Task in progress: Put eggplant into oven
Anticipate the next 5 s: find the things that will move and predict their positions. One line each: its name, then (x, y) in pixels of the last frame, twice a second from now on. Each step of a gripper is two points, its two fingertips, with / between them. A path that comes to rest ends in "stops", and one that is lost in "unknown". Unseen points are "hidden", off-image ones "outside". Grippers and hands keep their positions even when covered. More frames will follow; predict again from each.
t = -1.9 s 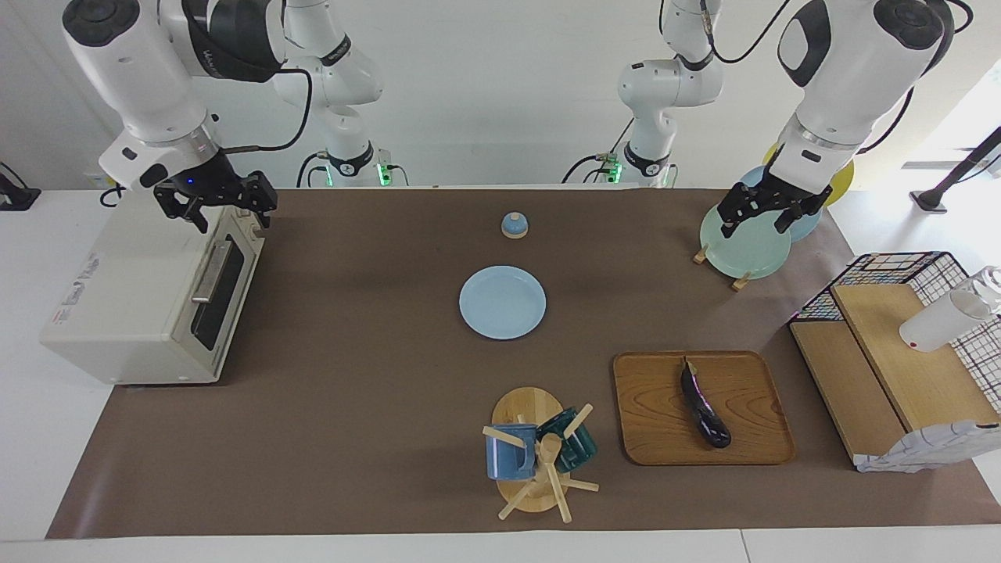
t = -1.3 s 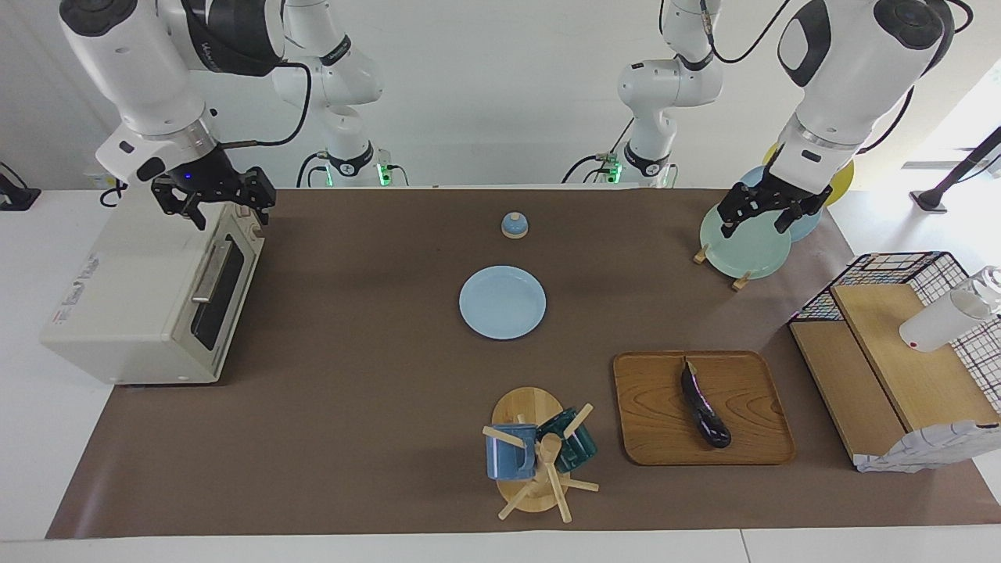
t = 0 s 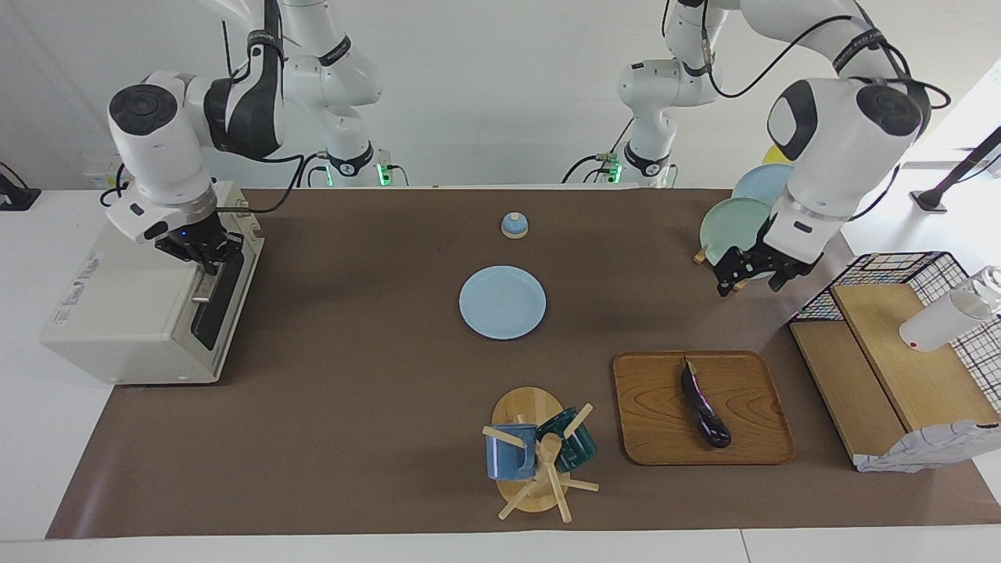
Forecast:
purple eggplant: (704, 407) (704, 407) (704, 407) (705, 407) (708, 404) (700, 372) (626, 302) (538, 283) (523, 290) (507, 298) (502, 302)
oven door with glass window: (225, 294) (228, 294) (252, 306) (266, 313) (271, 316) stops
robot's left gripper: (724, 304)/(772, 298) (704, 370)/(747, 364) (695, 409)/(738, 404) (686, 409)/(729, 404) (698, 410)/(713, 409) (703, 374)/(718, 372) (606, 293)/(621, 291) (505, 279)/(520, 278) (497, 298)/(510, 297) (494, 302)/(508, 302) (524, 301)/(566, 296)
robot's right gripper: (210, 270)/(211, 270) (227, 274)/(228, 274) (290, 298)/(290, 298) (315, 320)/(315, 320) (321, 321)/(322, 321) (330, 305)/(336, 305) (258, 263)/(307, 262) (265, 270)/(317, 267) (271, 272)/(322, 268) stops

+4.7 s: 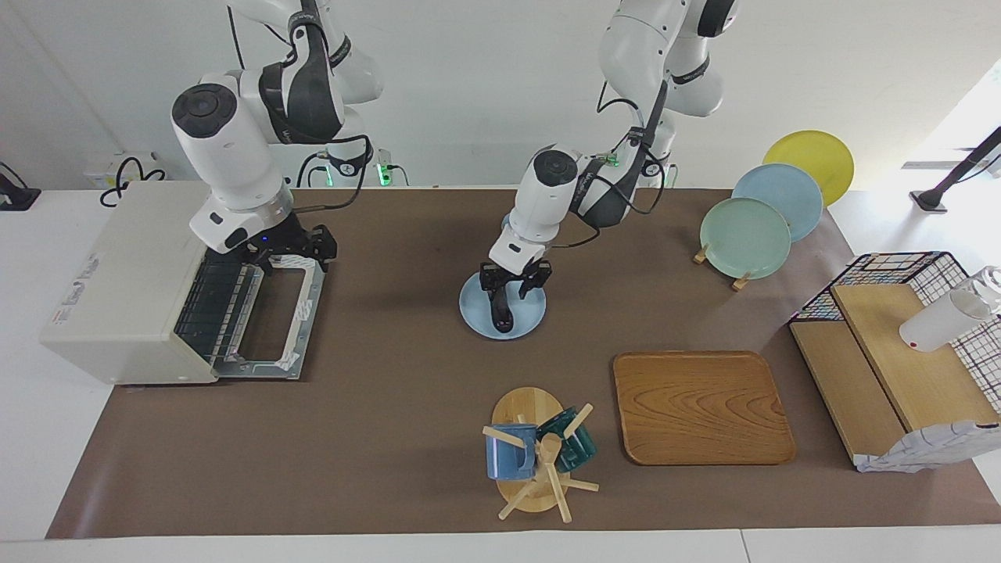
purple eggplant: (500, 302) (503, 302) (505, 302) (504, 302) (504, 301) (507, 300) (458, 293) (397, 287) (268, 286) (216, 298) (201, 301)
light blue plate: (502, 302) (502, 302) (502, 302) (502, 302) (503, 302) (505, 302) (470, 295) (412, 289) (285, 287) (234, 296) (218, 296)
robot's left gripper: (491, 303)/(518, 301) (583, 297)/(626, 290) (707, 272)/(753, 266) (703, 244)/(752, 240) (705, 218)/(755, 214) stops
robot's right gripper: (271, 272)/(323, 269) (293, 277)/(345, 271) (457, 273)/(504, 271) (532, 295)/(573, 295) (543, 296)/(564, 295) (536, 301)/(550, 300) (519, 292)/(521, 292) (418, 287)/(419, 287) (305, 281)/(307, 281) (275, 291)/(277, 291) (262, 289)/(263, 289)

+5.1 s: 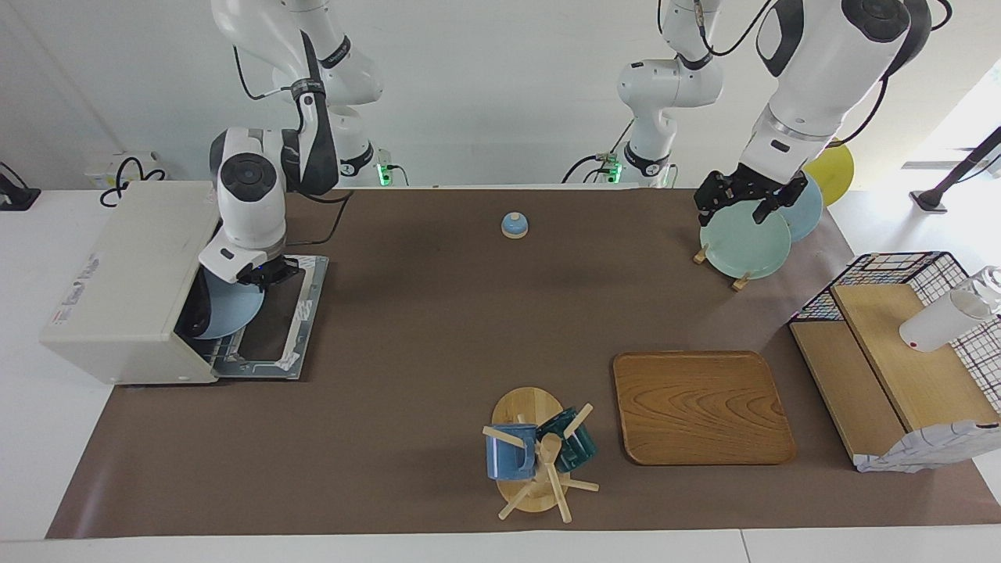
purple eggplant: (199, 300) (213, 296) (224, 292) (224, 293) (219, 294) (212, 294) (194, 294) hidden hidden hidden hidden
light blue plate: (216, 296) (219, 296) (221, 297) (221, 297) (221, 297) (212, 295) (194, 295) (188, 300) stops
oven door with glass window: (274, 316) (274, 316) (274, 316) (274, 316) (274, 316) (264, 311) (241, 300) (226, 294) stops
robot's right gripper: (261, 288)/(263, 288) (263, 286)/(284, 285) (316, 304)/(317, 304) (327, 316)/(327, 316) (321, 316)/(321, 316) (314, 312)/(315, 312) (250, 285)/(251, 285) (219, 270)/(219, 270) (218, 244)/(220, 244) (215, 240)/(252, 237) (219, 223)/(277, 221)

